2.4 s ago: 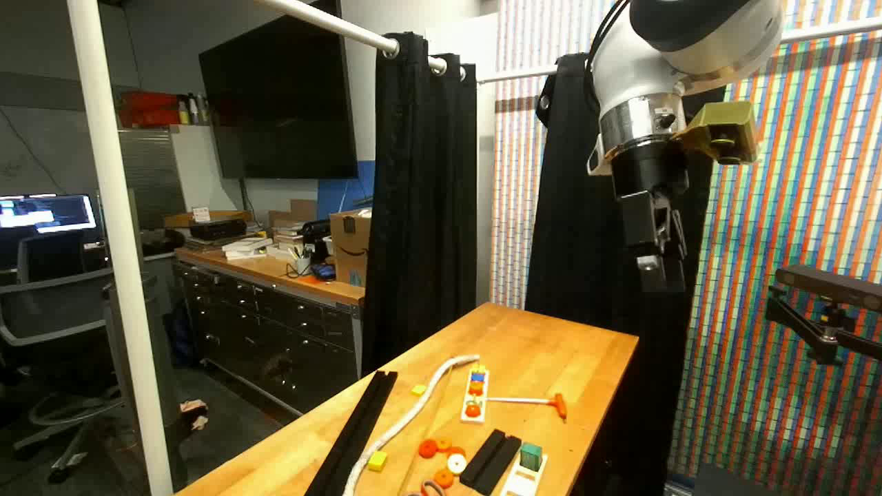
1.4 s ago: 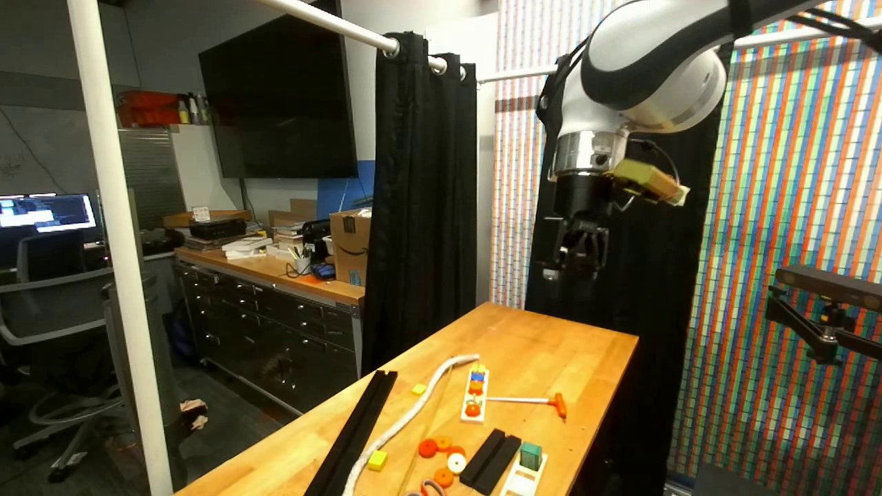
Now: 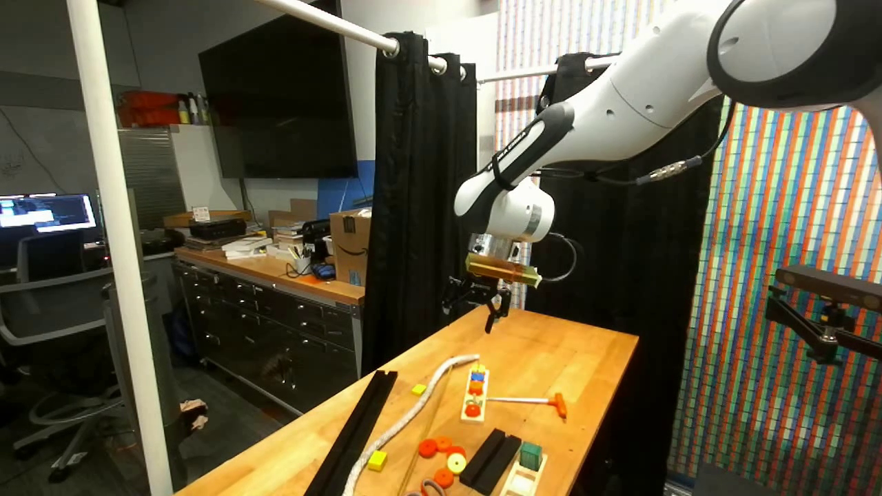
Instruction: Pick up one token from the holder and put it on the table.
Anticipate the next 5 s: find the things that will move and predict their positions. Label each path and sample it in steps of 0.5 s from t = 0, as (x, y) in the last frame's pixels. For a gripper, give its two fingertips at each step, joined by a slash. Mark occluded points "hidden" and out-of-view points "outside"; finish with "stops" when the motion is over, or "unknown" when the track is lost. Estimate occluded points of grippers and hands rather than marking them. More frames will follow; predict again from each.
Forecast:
gripper: (486, 331)/(449, 325) (492, 338)/(457, 331) (494, 353)/(460, 349) (493, 365)/(460, 362) (494, 377)/(461, 374) (495, 381)/(463, 379) (495, 382)/(463, 381) (486, 386)/(471, 386) (484, 386)/(470, 385) (474, 378)/(460, 378) (463, 386)/(448, 387)

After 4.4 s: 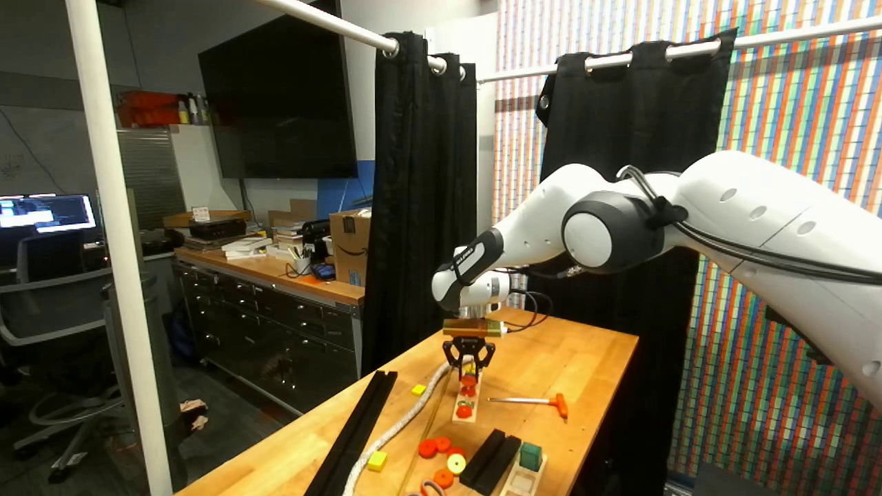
orange round token: (469, 380) (457, 383) (466, 391) (476, 398) (487, 405) (489, 411) (488, 416) stops
gripper: (477, 380)/(463, 379) (465, 383)/(450, 384) (467, 396)/(452, 397) (486, 396)/(471, 397) (496, 406)/(481, 406) (498, 410)/(482, 411) (505, 409)/(474, 408) (501, 387)/(465, 387) (508, 346)/(471, 350) (557, 322)/(527, 327) (634, 310)/(631, 325)

